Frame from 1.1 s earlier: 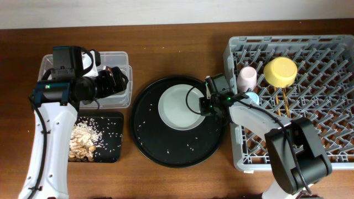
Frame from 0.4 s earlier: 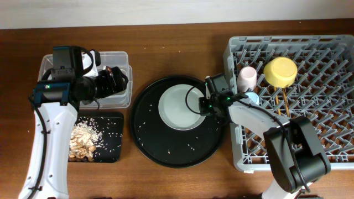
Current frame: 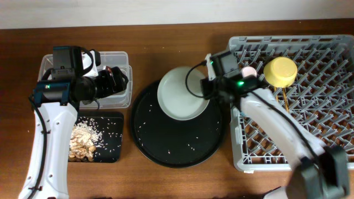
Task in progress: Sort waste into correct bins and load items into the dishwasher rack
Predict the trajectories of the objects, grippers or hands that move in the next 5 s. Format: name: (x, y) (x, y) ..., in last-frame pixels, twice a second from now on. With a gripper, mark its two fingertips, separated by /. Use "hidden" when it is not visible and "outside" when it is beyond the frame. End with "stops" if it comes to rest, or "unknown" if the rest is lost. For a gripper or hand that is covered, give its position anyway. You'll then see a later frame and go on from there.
pale grey plate: (184, 93) (232, 93) (276, 98) (281, 101) (280, 101) (282, 100) stops
robot's right gripper: (208, 84)/(208, 84) (301, 72)/(302, 72) (317, 77)/(317, 77) (291, 80)/(292, 79) (276, 81)/(304, 66) (244, 65)/(274, 58) (242, 65)/(272, 58) (270, 70)/(312, 61) (266, 123)/(303, 117) (251, 116)/(281, 112) (245, 122)/(273, 119)

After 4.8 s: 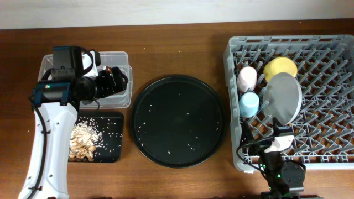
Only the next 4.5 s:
robot's left gripper: (102, 90)/(127, 80) (102, 90)/(127, 80) (102, 90)/(127, 80) (97, 91)/(123, 82) (94, 125)/(121, 122) (97, 124)/(124, 124) (97, 124)/(127, 128) stops

